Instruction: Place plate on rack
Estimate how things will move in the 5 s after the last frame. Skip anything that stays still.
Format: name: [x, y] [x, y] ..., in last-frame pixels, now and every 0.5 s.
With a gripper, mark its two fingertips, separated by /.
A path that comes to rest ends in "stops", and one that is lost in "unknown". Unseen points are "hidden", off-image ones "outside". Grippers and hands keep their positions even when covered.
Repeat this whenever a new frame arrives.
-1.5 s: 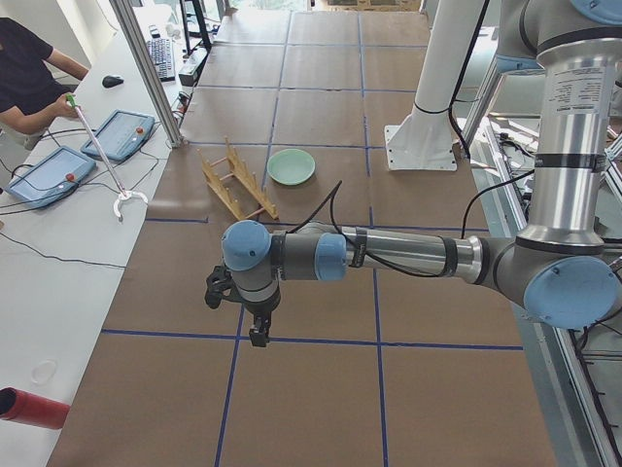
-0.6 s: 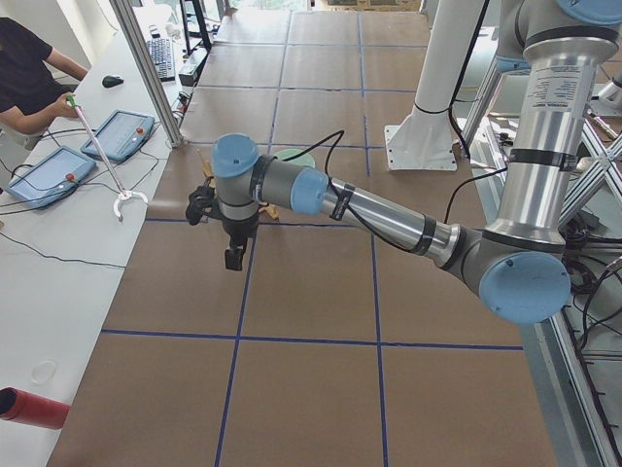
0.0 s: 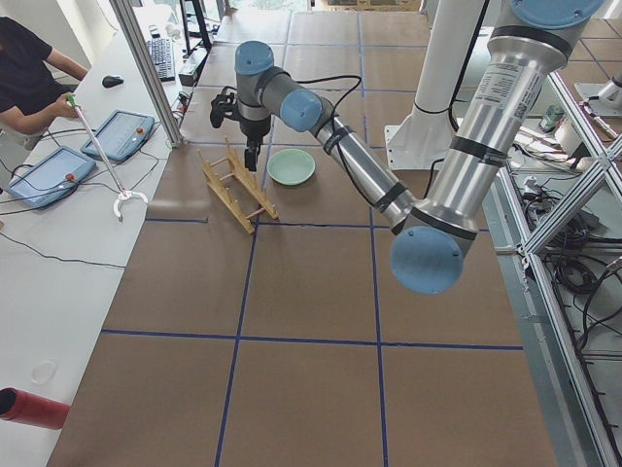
robot's left gripper: [252, 174]/[259, 150] [281, 135]/[283, 115] [291, 126]/[293, 109] [297, 137]/[298, 123] [299, 153]/[300, 139] [298, 158]/[298, 144] [296, 158]/[296, 146] [296, 157]/[296, 150] [296, 158]/[296, 151] [296, 156]/[296, 153] [296, 143]/[296, 142]

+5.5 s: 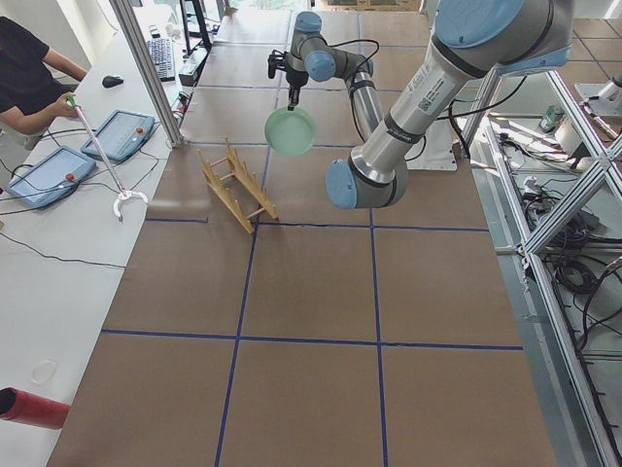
light green plate: [290, 131] [264, 109] [246, 101] [231, 99] [222, 110] [214, 121] [210, 130] [213, 136] [215, 143] [217, 148] [217, 151]
robot's left gripper: [289, 109]/[289, 109] [264, 84]/[264, 84] [236, 71]/[236, 70] [215, 67]/[215, 67] [194, 76]/[194, 75] [188, 96]/[188, 95] [205, 110]/[205, 109] [209, 116]/[208, 115] [207, 124]/[206, 123] [203, 130]/[203, 129] [206, 136]/[205, 135]

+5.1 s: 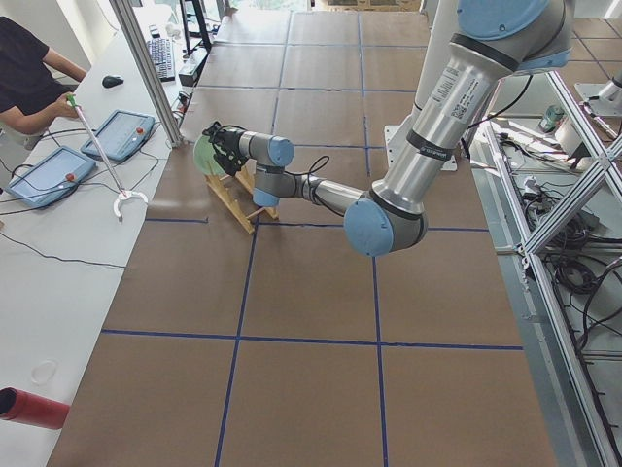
white reacher tool with green handle: [105, 160] [105, 160] [105, 160] [105, 160] [105, 160] [105, 160] [105, 160] [105, 157] [105, 151] [105, 145] [104, 145]
robot's left gripper: [208, 137]/[206, 135] [218, 146]/[204, 128] [217, 144]/[207, 119] [221, 145]/[221, 117] [216, 162]/[226, 137] [201, 180]/[218, 161] [195, 231]/[215, 210] [214, 306]/[231, 276] [255, 362]/[264, 325] [256, 360]/[265, 323] [256, 347]/[264, 311]

